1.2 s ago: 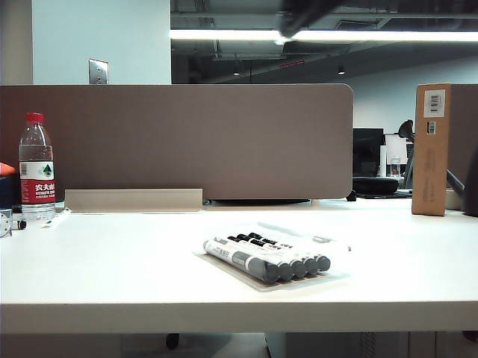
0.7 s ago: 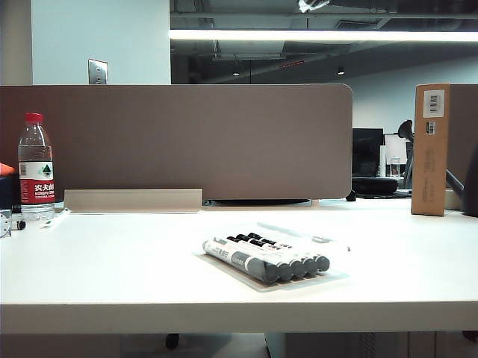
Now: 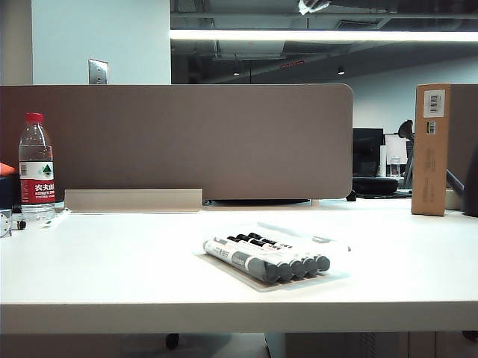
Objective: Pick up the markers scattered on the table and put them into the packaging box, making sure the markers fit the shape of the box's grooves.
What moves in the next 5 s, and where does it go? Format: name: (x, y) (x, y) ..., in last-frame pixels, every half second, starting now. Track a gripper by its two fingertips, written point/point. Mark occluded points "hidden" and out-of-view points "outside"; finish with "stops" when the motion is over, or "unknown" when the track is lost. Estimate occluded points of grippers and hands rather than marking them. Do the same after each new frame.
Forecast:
robot's right gripper: outside/(320, 0) outside/(320, 0) outside/(320, 0) outside/(320, 0) outside/(320, 0) outside/(320, 0) outside/(320, 0) outside/(320, 0) outside/(320, 0) (381, 23)/(385, 25) (469, 64)/(472, 65)

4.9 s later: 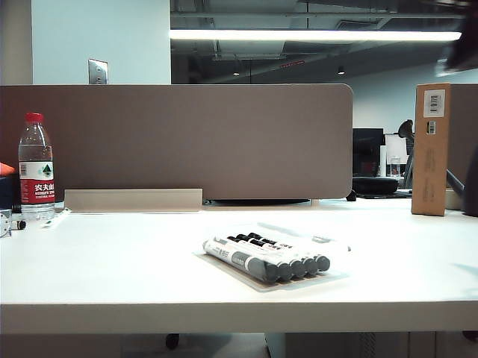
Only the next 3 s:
robot's right gripper: (451, 66)/(454, 67) outside outside outside outside stops

